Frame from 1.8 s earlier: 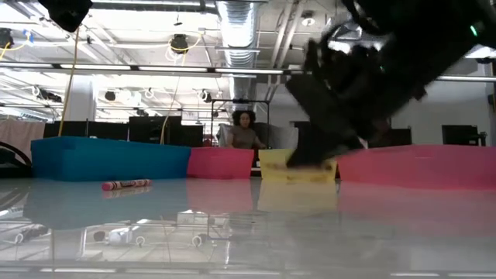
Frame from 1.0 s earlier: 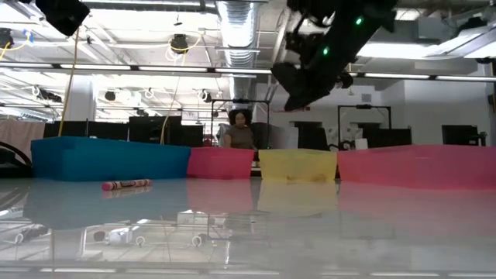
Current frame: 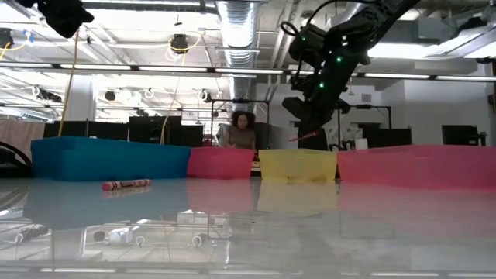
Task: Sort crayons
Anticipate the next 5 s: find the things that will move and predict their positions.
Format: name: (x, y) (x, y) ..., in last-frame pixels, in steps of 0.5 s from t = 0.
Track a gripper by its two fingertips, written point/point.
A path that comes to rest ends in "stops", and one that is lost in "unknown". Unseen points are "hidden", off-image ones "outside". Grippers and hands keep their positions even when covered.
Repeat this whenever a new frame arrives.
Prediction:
orange crayon: (304, 136) (307, 140) (308, 142) (308, 142) (312, 147) (294, 176) stops
robot's right gripper: (304, 137)/(304, 137) (309, 142)/(310, 141) (310, 142)/(310, 142) (310, 142)/(310, 142) (309, 142)/(312, 141) (304, 140)/(310, 139) (245, 84)/(250, 90) (213, 35)/(216, 42) (152, 66)/(157, 71) (112, 124)/(115, 124) (139, 155)/(141, 155)

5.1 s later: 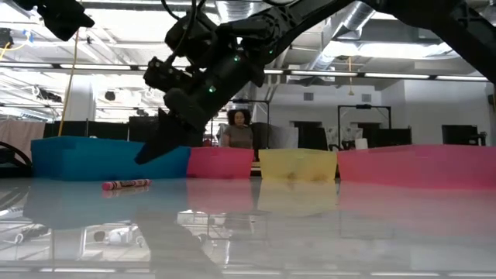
pink crayon: (126, 184) (116, 183) (101, 180) (102, 180) (102, 180) (102, 180) (102, 180) (107, 179) (173, 132) (239, 85) (321, 53)
robot's left gripper: (96, 25)/(89, 14) (96, 25)/(89, 14) (96, 25)/(89, 14) (96, 32)/(89, 21) (99, 37)/(92, 27) (99, 37)/(92, 27) (99, 38)/(92, 28) (99, 38)/(92, 27) (99, 37)/(93, 27) (99, 38)/(93, 27) (101, 34)/(94, 23)
robot's right gripper: (140, 154)/(142, 155) (145, 182)/(148, 181) (131, 160)/(136, 162) (113, 139)/(121, 139) (105, 162)/(113, 161) (107, 185)/(116, 184) (116, 198)/(120, 198) (115, 180)/(115, 180) (129, 151)/(129, 151) (211, 107)/(212, 108) (320, 40)/(321, 40)

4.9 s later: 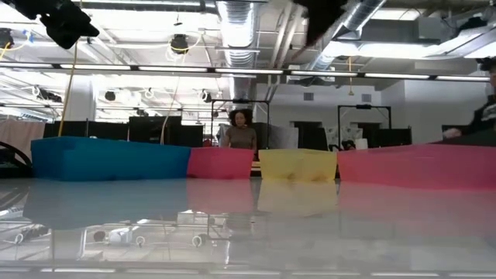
pink crayon: (306, 47) (383, 74) (408, 134) hidden hidden hidden hidden hidden hidden hidden hidden
robot's left gripper: (100, 35)/(94, 25) (101, 34)/(94, 24) (101, 34)/(95, 23) (102, 35)/(97, 24) (102, 35)/(97, 24) (99, 39)/(94, 28) (115, 1)/outside (104, 16)/(95, 3) (104, 25)/(96, 14) (113, 47)/(107, 37) (117, 65)/(109, 54)
robot's right gripper: (302, 47)/(303, 47) (373, 69)/(374, 68) (408, 125)/(409, 125) (414, 143)/(419, 143) (396, 136)/(407, 136) (319, 60)/(325, 63) (296, 7)/(301, 13) outside/(316, 2) (358, 8)/(360, 18) (380, 48)/(380, 58) (382, 58)/(382, 66)

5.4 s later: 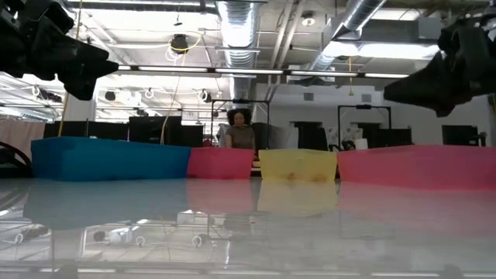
robot's left gripper: (117, 66)/(109, 56) (117, 66)/(110, 57) (118, 68)/(112, 58) (118, 68)/(111, 58) (103, 50)/(89, 40) (103, 45)/(89, 36) (111, 62)/(101, 54) (104, 59)/(91, 52) (115, 71)/(104, 65) (130, 82)/(125, 76) (130, 82)/(125, 76)
robot's right gripper: (381, 91)/(382, 96) (379, 90)/(382, 95) (389, 21)/(389, 31) (413, 17)/(409, 26) (466, 28)/(448, 39) (429, 24)/(415, 32) (399, 66)/(391, 71) (394, 73)/(387, 77) stops

